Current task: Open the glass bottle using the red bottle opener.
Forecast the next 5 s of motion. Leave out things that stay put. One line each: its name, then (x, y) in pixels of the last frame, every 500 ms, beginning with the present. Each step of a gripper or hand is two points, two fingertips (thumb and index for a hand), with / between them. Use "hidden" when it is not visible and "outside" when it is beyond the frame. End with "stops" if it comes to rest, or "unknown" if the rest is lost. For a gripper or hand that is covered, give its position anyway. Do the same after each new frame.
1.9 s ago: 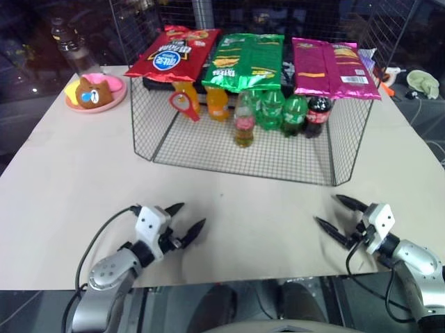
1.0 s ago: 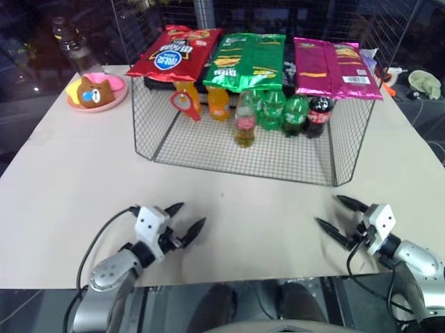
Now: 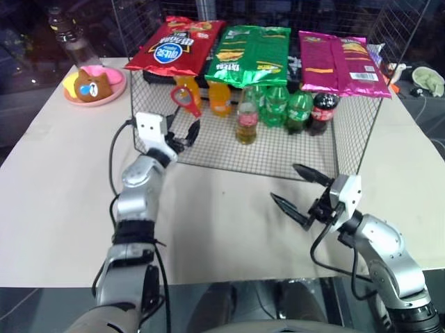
red bottle opener: (185, 101) (186, 99) (184, 99) (188, 98) (191, 97) (191, 95) (186, 92) (181, 92) (184, 106) (243, 149) (263, 160)
left gripper: (174, 114)/(200, 119) (188, 94)/(214, 99) (184, 90)/(211, 94) (186, 91)/(198, 93) (188, 91)/(193, 91) (186, 88)/(191, 89) (180, 85)/(185, 86) (173, 85)/(178, 87) (178, 100)/(183, 101) (244, 146)/(248, 148) (265, 155)/(268, 157)
right gripper: (293, 164)/(270, 193) (291, 166)/(270, 194) (290, 169)/(268, 196) (289, 168)/(268, 195) (290, 167)/(268, 195) (290, 168)/(267, 194) (288, 168)/(267, 195) (288, 168)/(267, 195) (290, 168)/(268, 195) (282, 166)/(263, 193) (273, 171)/(254, 193)

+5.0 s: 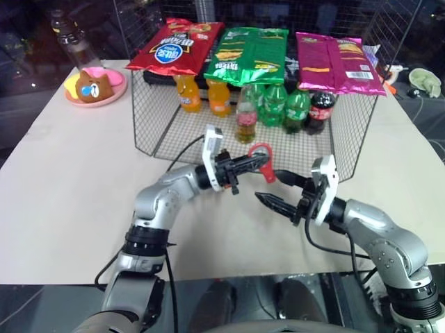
red bottle opener: (263, 160) (268, 166) (272, 167) (270, 166) (267, 164) (269, 167) (271, 169) (289, 165) (293, 164) stops
left gripper: (265, 155)/(268, 157) (272, 160)/(276, 163) (277, 161)/(280, 164) (273, 159)/(276, 162) (270, 157)/(274, 160) (273, 160)/(277, 163) (267, 155)/(277, 164) (250, 134)/(268, 146) (228, 95)/(256, 109) (238, 91)/(264, 102) (241, 97)/(263, 107)
right gripper: (273, 171)/(254, 193) (272, 175)/(252, 194) (271, 178)/(262, 186) (268, 188)/(260, 201) (264, 187)/(254, 200) (264, 181)/(258, 189) (265, 184)/(262, 188) (283, 177)/(279, 180) (286, 175)/(283, 178) stops

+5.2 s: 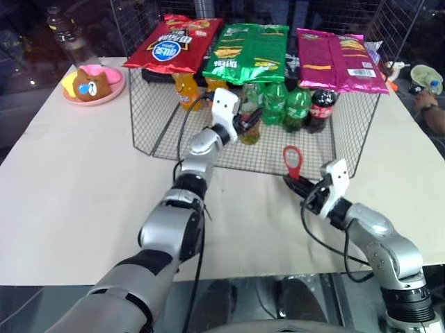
red bottle opener: (293, 164) (297, 158) (307, 146) (307, 146) (305, 146) (303, 146) (300, 144) (297, 145) (280, 137) (258, 129) (239, 127)
glass bottle with red label: (250, 116) (239, 139) (227, 158) (228, 156) stops
red bottle cap: hidden (237, 107) (222, 128) (225, 128) (225, 128) (225, 128) (225, 128) (225, 128) (227, 127) stops
orange soda bottle with blue cap: (427, 96) (408, 70) (405, 78) stops
left gripper: (243, 100)/(263, 109) (231, 124)/(255, 135) (218, 142)/(243, 154) (219, 139)/(246, 156) (220, 135)/(247, 154) (220, 132)/(245, 147) (219, 133)/(241, 148) (220, 134)/(240, 147) (221, 134)/(238, 144) stops
right gripper: (286, 174)/(283, 177) (291, 168)/(287, 172) (302, 156)/(296, 160) (301, 156)/(296, 160) (300, 156)/(295, 159) (298, 155)/(293, 159) (296, 153)/(291, 156) (293, 153)/(288, 157) (280, 143)/(274, 148) (264, 132)/(258, 138) (247, 124)/(244, 132)
human hand: (432, 95)/(419, 94) (414, 66)/(403, 65) outside outside outside outside outside outside outside outside outside

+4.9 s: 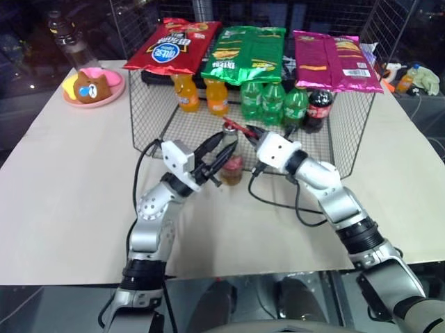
red bottle opener: (239, 128) (238, 126) (244, 117) (250, 108) (253, 103) (242, 126) (243, 133) (258, 129) (265, 129) (272, 128) (275, 134)
left gripper: (224, 132)/(237, 141) (223, 132)/(236, 140) (223, 131)/(235, 139) (222, 129)/(235, 138) (222, 128)/(234, 137) (219, 131)/(232, 140) (216, 137)/(236, 147) (215, 138)/(234, 148) (214, 138)/(234, 148) (213, 138)/(233, 148) (208, 143)/(234, 162)
right gripper: (247, 126)/(244, 133) (248, 119)/(245, 128) (254, 108)/(251, 118) (260, 97)/(258, 109) (264, 93)/(262, 104) (248, 124)/(245, 132) (248, 131)/(245, 137) (262, 129)/(259, 134) (269, 128)/(265, 134) (276, 128)/(272, 133) (279, 134)/(274, 140)

